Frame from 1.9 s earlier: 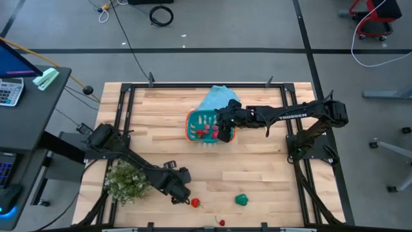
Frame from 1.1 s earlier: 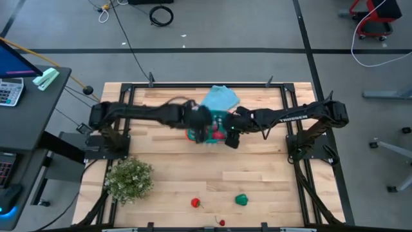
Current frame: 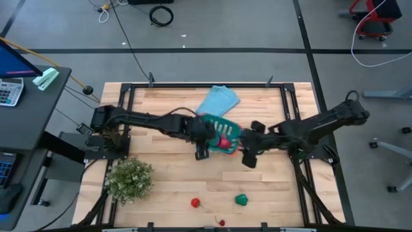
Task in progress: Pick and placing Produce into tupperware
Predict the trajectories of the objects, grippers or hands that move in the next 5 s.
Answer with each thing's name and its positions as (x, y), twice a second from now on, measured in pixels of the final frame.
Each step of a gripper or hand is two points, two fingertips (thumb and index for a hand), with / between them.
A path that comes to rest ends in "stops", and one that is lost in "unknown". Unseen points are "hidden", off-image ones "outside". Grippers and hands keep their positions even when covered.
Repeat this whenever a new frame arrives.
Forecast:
green toy pepper: (241, 200) (241, 200) (240, 199) (237, 197) (235, 192) (232, 185) (227, 168) (224, 140) (219, 131) stops
robot's left gripper: (208, 137)/(210, 145) (203, 167)/(202, 175) (199, 178)/(199, 186) (197, 183)/(197, 191) (197, 183)/(197, 191) (196, 183)/(197, 191) (196, 183)/(197, 191) (196, 183)/(197, 191) (196, 183)/(197, 191) (196, 190)/(196, 199) (201, 204)/(199, 215)
robot's right gripper: (238, 151)/(241, 142) (252, 196)/(250, 186) (247, 205)/(245, 193) (243, 206)/(242, 193) (237, 200)/(237, 187) (230, 192)/(231, 180) (225, 179)/(226, 168) (220, 143)/(224, 132) (219, 139)/(223, 129) (224, 139)/(227, 129) (231, 157)/(232, 146)

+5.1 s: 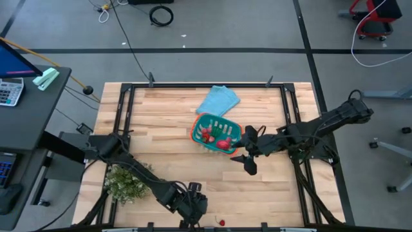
robot's left gripper: (202, 204)/(200, 215) (205, 198)/(203, 208) (204, 199)/(204, 208) (204, 199)/(203, 207) (204, 202)/(204, 204) (212, 174)/(212, 174) (231, 138)/(231, 138) (229, 131)/(231, 136) (235, 138)/(236, 146) (224, 169)/(223, 176) (221, 174)/(220, 180)
robot's right gripper: (231, 159)/(232, 148) (229, 166)/(231, 154) (229, 166)/(231, 154) (230, 165)/(231, 154) (230, 165)/(231, 154) (232, 167)/(234, 156) (251, 183)/(254, 172) (254, 188)/(256, 176) (239, 212)/(239, 199) (220, 231)/(217, 218) (220, 225)/(219, 213)

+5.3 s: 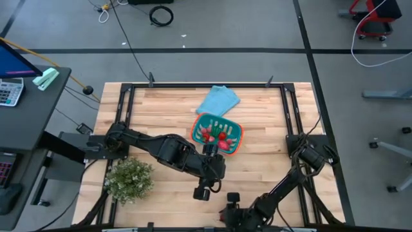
dark red cherry: (221, 218) hidden hidden hidden (230, 138) stops
robot's left gripper: (221, 174)/(220, 180) (214, 166)/(214, 169) (209, 155)/(209, 157) (206, 155)/(206, 156) (205, 156)/(205, 156) (189, 149)/(189, 151) (146, 112)/(146, 113) (153, 128)/(153, 130) (155, 138)/(155, 140) (146, 139)/(145, 140) (148, 140)/(147, 142)
robot's right gripper: (220, 218)/(220, 210) (228, 167)/(229, 166) (230, 127)/(232, 124) (225, 128)/(227, 124) (231, 142)/(234, 135) (277, 156)/(273, 149) (281, 156)/(276, 149) (275, 169)/(267, 162) (272, 166)/(264, 157) (264, 154)/(258, 147) (262, 158)/(256, 151)

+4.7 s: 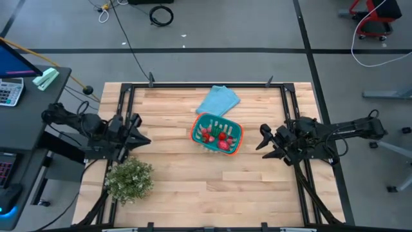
robot's left gripper: (151, 141)/(150, 143) (145, 139)/(145, 140) (142, 137)/(142, 139) (142, 137)/(142, 138) (148, 141)/(148, 143) (151, 145)/(151, 146) (156, 145)/(156, 147) stops
robot's right gripper: (263, 157)/(256, 150) (266, 159)/(259, 151) (273, 158)/(266, 149) (269, 156)/(263, 147) (265, 153)/(259, 145) stops

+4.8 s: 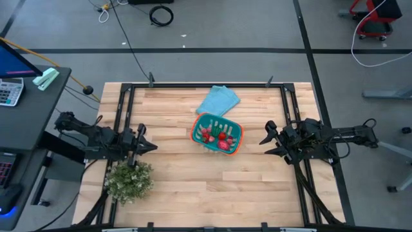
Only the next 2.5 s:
human hand: outside outside (6, 217)/(0, 205) (10, 213)/(6, 194) stops

